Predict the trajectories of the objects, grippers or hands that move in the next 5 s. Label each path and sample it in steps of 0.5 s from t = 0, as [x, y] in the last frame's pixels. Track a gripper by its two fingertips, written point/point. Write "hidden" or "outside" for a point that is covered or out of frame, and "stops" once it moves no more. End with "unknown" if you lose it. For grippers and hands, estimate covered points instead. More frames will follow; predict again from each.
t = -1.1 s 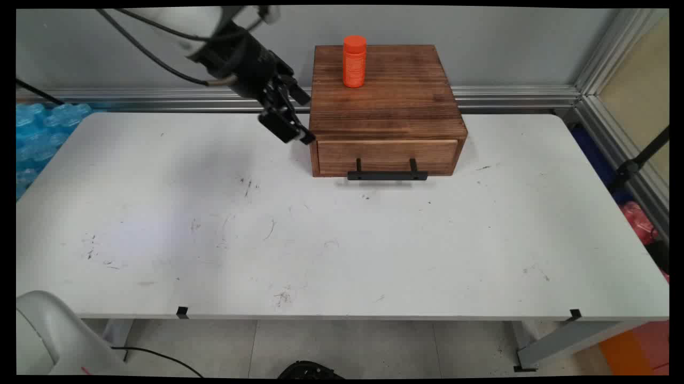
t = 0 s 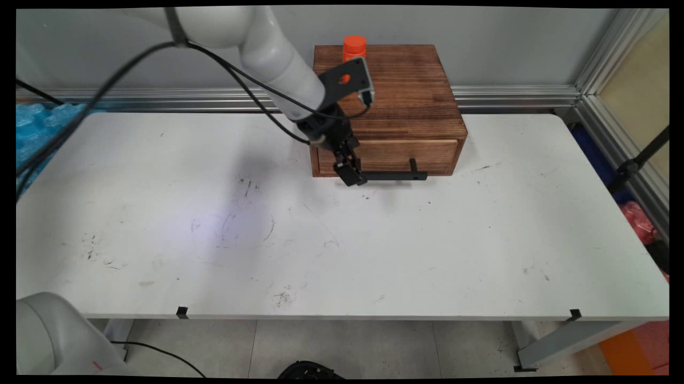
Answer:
wooden drawer with black handle: [383, 119] [383, 119] [383, 119] [383, 123] [385, 132] [386, 142] [387, 151] [389, 160] [390, 171] [392, 180] [394, 191]
blue box: hidden hidden hidden hidden hidden [401, 137] [402, 146] [404, 155] [405, 165] [407, 174] [409, 184]
orange snack packet: hidden hidden hidden hidden hidden [391, 157] [392, 166] [393, 175] [395, 186] [396, 197] [397, 208]
black robot gripper: [358, 182]/[353, 145] [370, 197]/[364, 160] [376, 208]/[371, 171] [379, 218]/[373, 179] [379, 231]/[375, 191] [381, 247]/[376, 205] [383, 262]/[378, 217] [383, 278]/[378, 230] [381, 297]/[378, 245] [383, 313]/[379, 259] [382, 331]/[379, 274]

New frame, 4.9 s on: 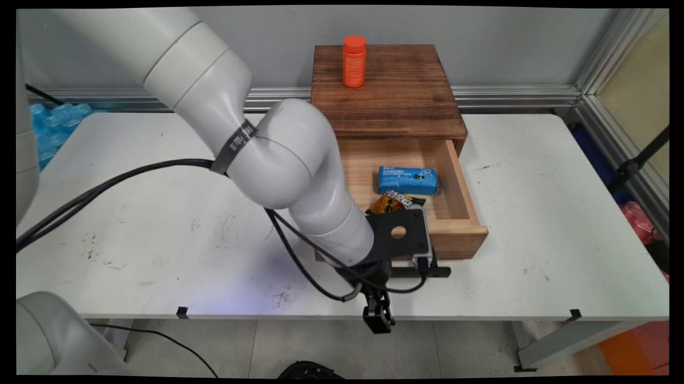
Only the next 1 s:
wooden drawer with black handle: [393, 188] [395, 199] [397, 205]
blue box: [408, 181] [409, 191] [410, 197]
orange snack packet: [397, 205] [398, 217] [398, 224]
black robot gripper: [383, 326]/[379, 270] [381, 344]/[378, 286] [381, 356]/[378, 295]

